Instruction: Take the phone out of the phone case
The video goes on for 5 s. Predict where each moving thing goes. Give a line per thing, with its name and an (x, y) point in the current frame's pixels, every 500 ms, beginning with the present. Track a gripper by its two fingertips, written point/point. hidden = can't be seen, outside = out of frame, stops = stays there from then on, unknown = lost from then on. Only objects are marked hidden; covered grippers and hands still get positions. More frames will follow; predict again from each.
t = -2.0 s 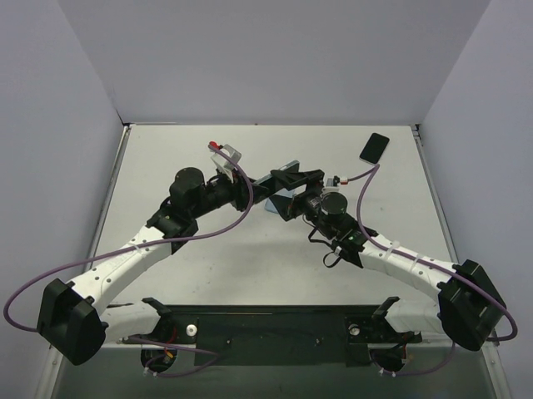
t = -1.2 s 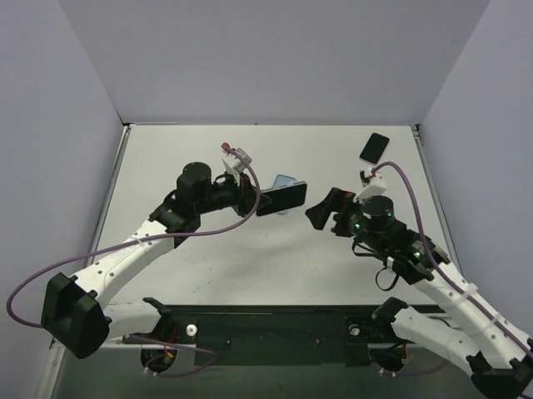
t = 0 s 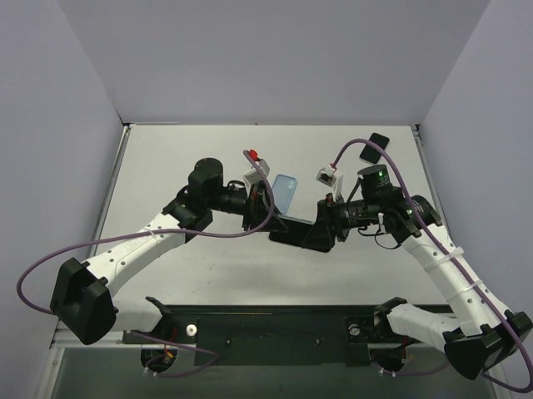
black smartphone: (300, 234) (300, 231) (296, 212) (284, 196) (274, 193) (268, 195) (265, 200) (266, 202) (265, 202) (266, 206) (266, 210)
clear phone case: (300, 234) (300, 231) (296, 212) (284, 196) (274, 193) (268, 195) (265, 200) (266, 202) (265, 202) (266, 206) (266, 210)
robot's left gripper: (289, 225)/(289, 227) (288, 213)/(288, 231) (252, 174)/(268, 183) (265, 176)/(268, 175) (268, 178)/(267, 177) (269, 180)/(268, 178) (274, 185)/(272, 183) (273, 185)/(272, 184) (272, 183)/(271, 183) (277, 190)/(276, 191) (278, 193)/(278, 194)
robot's right gripper: (302, 244)/(308, 238) (301, 245)/(302, 243) (297, 216)/(299, 216) (280, 198)/(282, 199) (265, 200)/(267, 201) (263, 201)/(264, 201) (261, 205)/(262, 205) (262, 207)/(264, 208) (270, 217)/(282, 216) (275, 249)/(281, 243) (273, 243)/(274, 241)

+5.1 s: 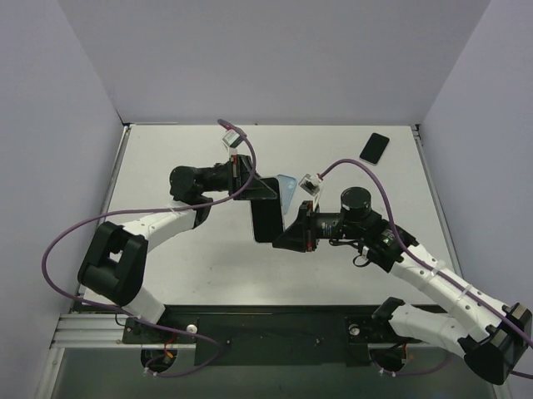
black smartphone: (266, 210) (271, 221) (275, 213) (273, 199) (272, 196) (270, 198) (268, 199) (270, 200) (264, 194) (260, 186) (262, 184)
clear phone case: (266, 210) (271, 221) (275, 213) (273, 199) (272, 196) (270, 198) (268, 199) (270, 200) (264, 194) (260, 186) (262, 184)
robot's left gripper: (278, 193)/(277, 193) (286, 203)/(285, 202) (298, 200)/(297, 198) (286, 177)/(286, 176) (288, 180)/(287, 179) (287, 182)/(286, 181) (287, 185)/(286, 185) (291, 189)/(289, 187) (280, 176)/(279, 175) (262, 164)/(261, 162) (267, 164)/(265, 163)
robot's right gripper: (273, 244)/(275, 242) (275, 257)/(276, 253) (278, 242)/(279, 239) (294, 241)/(320, 229) (268, 239)/(279, 230) (268, 239)/(271, 234) (266, 241)/(267, 239) (264, 244)/(264, 240) (268, 243)/(282, 230) (258, 231)/(271, 220) (259, 213)/(269, 206)

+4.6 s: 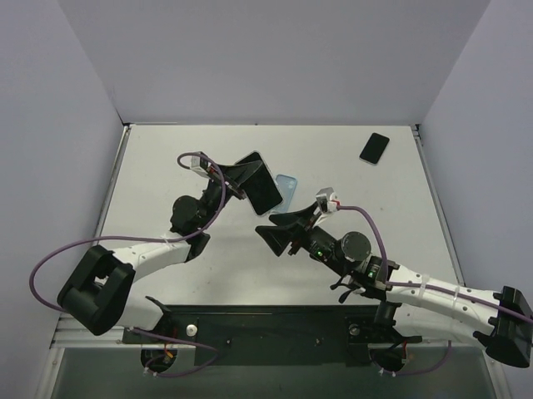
black smartphone: (259, 184) (262, 184) (263, 183) (263, 179) (265, 180) (263, 187) (259, 194) (259, 196) (257, 196) (252, 191) (250, 195)
clear phone case: (259, 184) (262, 184) (263, 183) (263, 179) (265, 180) (263, 187) (259, 194) (259, 196) (257, 196) (252, 191) (251, 195)
robot's left gripper: (263, 163)/(261, 161) (267, 165)/(266, 163) (268, 163)/(266, 161) (268, 157)/(267, 156) (274, 155)/(272, 153) (279, 164)/(277, 162) (276, 171)/(275, 171) (277, 177)/(277, 177) (274, 176)/(273, 176) (267, 175)/(264, 176) (271, 180)/(269, 180)
robot's right gripper: (257, 226)/(269, 216) (259, 213)/(267, 207) (259, 211)/(265, 207) (258, 211)/(261, 208) (258, 214)/(261, 208) (284, 216)/(295, 208) (271, 234)/(278, 225) (263, 233)/(265, 229) (261, 232)/(262, 228) (251, 234)/(252, 227) (251, 236)/(252, 229)

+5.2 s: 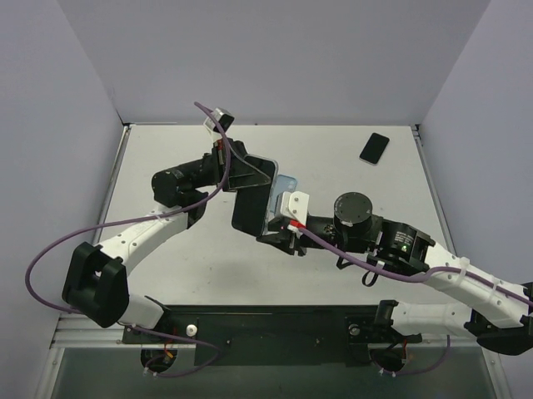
black smartphone: (254, 195) (257, 196) (249, 192) (244, 193) (243, 192) (243, 191) (243, 190) (244, 190) (244, 189) (249, 190) (267, 192)
clear phone case: (255, 195) (258, 196) (249, 192) (244, 193) (243, 192) (243, 191) (243, 190) (244, 190) (244, 189) (249, 190) (267, 192)
robot's left gripper: (275, 179)/(273, 178) (278, 179)/(275, 179) (256, 167)/(255, 166) (254, 172)/(254, 171) (253, 171)/(253, 170) (253, 170)/(253, 169) (253, 169)/(253, 168) (254, 169)/(253, 168) (255, 169)/(254, 168) (261, 169)/(260, 168) (270, 179)/(270, 178)
robot's right gripper: (256, 235)/(257, 227) (263, 232)/(267, 220) (274, 248)/(290, 238) (244, 235)/(247, 233) (253, 226)/(255, 224) (257, 226)/(260, 225) (256, 226)/(259, 224) (256, 226)/(259, 225) (257, 225)/(260, 223) (257, 213)/(260, 213) (261, 214)/(262, 214)

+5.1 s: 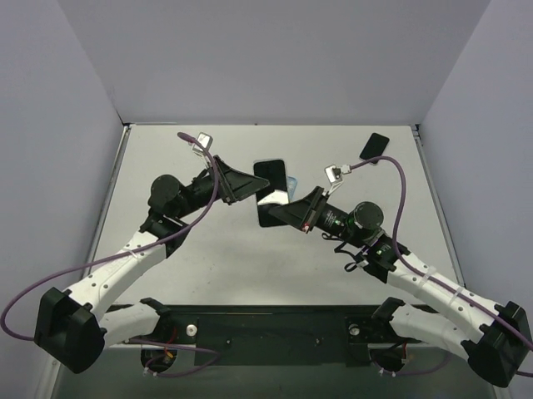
black smartphone: (272, 193) (290, 184) (294, 180) (294, 182) (297, 188) (334, 203) (336, 207) (342, 208) (377, 199) (391, 173) (396, 162)
clear phone case: (272, 193) (290, 184) (294, 180) (294, 182) (290, 182) (260, 186) (250, 192) (244, 195) stops
robot's left gripper: (268, 182)/(269, 180) (266, 199)/(266, 197) (277, 209)/(277, 209) (281, 204)/(281, 204) (280, 198)/(280, 198) (251, 200)/(251, 200) (242, 200)/(242, 200) (223, 191)/(243, 187) (228, 188)/(245, 184) (234, 187)/(249, 183) (235, 186)/(250, 181)
robot's right gripper: (270, 209)/(270, 210) (286, 199)/(286, 200) (290, 196)/(289, 197) (290, 197)/(289, 198) (293, 203)/(293, 204) (326, 218)/(328, 218) (334, 226)/(337, 226) (331, 222)/(333, 223) (374, 206)/(376, 209) (388, 168)/(390, 171) (390, 162)/(393, 166)

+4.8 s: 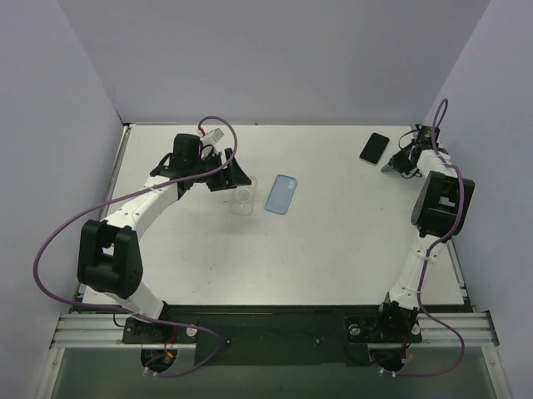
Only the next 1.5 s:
robot's right gripper: (390, 164)/(392, 167) (389, 164)/(396, 173) (391, 170)/(409, 185) (362, 210)/(385, 220)

